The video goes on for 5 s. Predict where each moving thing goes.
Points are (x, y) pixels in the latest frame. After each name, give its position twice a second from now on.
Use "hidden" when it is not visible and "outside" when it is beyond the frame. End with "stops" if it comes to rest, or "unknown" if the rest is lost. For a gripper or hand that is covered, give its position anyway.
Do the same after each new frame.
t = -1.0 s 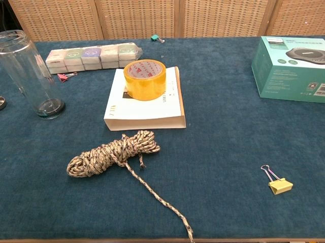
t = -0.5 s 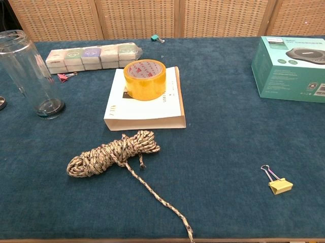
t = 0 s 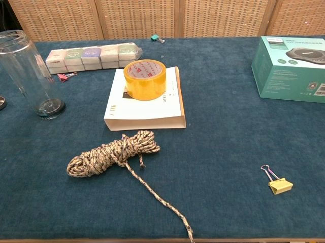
metal tea strainer: (1, 103) (1, 103) (1, 103) (1, 103) (1, 103) (0, 100) hidden hidden (6, 17) (6, 27) (8, 37)

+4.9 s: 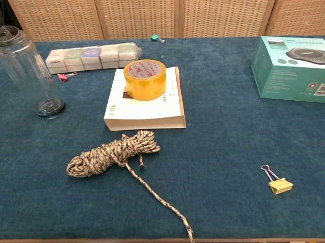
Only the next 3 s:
metal tea strainer: (8, 36) (11, 42) (11, 42) (11, 42) (11, 42) (14, 44) (15, 47)

